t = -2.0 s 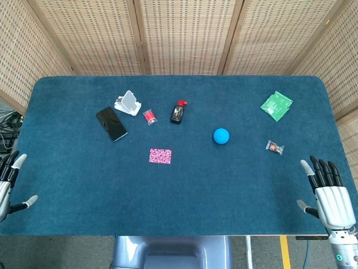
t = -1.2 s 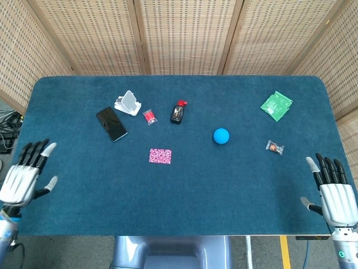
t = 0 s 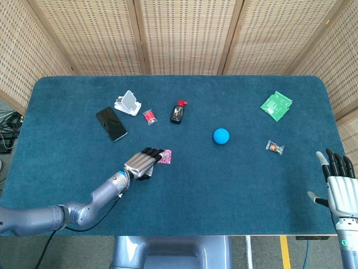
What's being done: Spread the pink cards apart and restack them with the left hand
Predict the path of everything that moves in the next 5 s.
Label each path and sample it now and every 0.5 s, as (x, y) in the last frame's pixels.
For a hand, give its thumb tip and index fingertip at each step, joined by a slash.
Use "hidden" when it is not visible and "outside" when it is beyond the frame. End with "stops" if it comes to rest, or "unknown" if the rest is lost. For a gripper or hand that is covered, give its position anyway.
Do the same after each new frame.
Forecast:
pink patterned card: (161, 156) (161, 156) (159, 161) (156, 176) (154, 181) stops
pink patterned card: hidden hidden (160, 157) (160, 157) (160, 157) (159, 157) (140, 154) (128, 154) hidden (128, 154) (128, 154)
left robot hand: (150, 173)/(167, 154) (154, 177)/(171, 161) (152, 184)/(169, 169) (147, 196)/(167, 181) (148, 192)/(168, 176) (153, 179)/(171, 163) (135, 175)/(152, 159) (127, 163)/(141, 144) (148, 165)/(156, 145) (156, 164)/(162, 146) (157, 164)/(163, 147)
right robot hand: (308, 192)/(317, 152) (308, 192)/(318, 152) (308, 193)/(317, 152) (306, 194)/(315, 153) (306, 194)/(315, 153) (307, 193)/(316, 153) (305, 194)/(314, 153) (303, 194)/(310, 154) (305, 193)/(313, 152) (308, 191)/(317, 151) (308, 191)/(317, 151)

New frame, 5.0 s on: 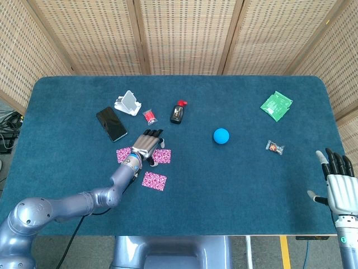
pink patterned card: (160, 156) (160, 156) (159, 156) (158, 154) (159, 159) (156, 175) (158, 182) stops
left robot hand: (157, 164)/(163, 147) (157, 164)/(163, 148) (157, 163)/(162, 149) (156, 161)/(161, 147) (156, 166)/(161, 152) (151, 181)/(158, 167) (153, 188)/(161, 174) stops

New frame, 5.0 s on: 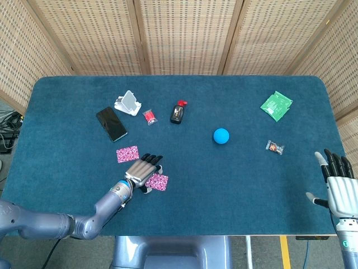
pink patterned card: (128, 154) (128, 154) (128, 154) (128, 154) (128, 154) (128, 154) (128, 154) (128, 154) (129, 153) (141, 157) (156, 174)
left robot hand: (151, 190)/(161, 173) (138, 165)/(143, 147) (122, 163)/(123, 144) (126, 165)/(126, 146) (127, 163)/(126, 147) (127, 163)/(126, 147) (127, 163)/(126, 147) (127, 162)/(126, 147) (127, 161)/(127, 146) (138, 164)/(140, 150) (150, 181)/(157, 167)

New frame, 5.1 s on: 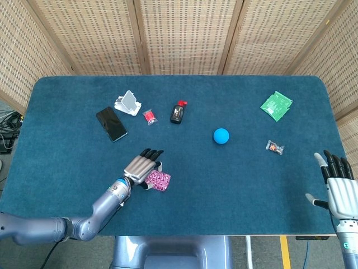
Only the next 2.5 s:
left robot hand: (152, 186)/(160, 171) (152, 187)/(159, 173) (151, 188)/(157, 174) (151, 188)/(157, 172) (144, 183)/(151, 158) (135, 176)/(144, 138)

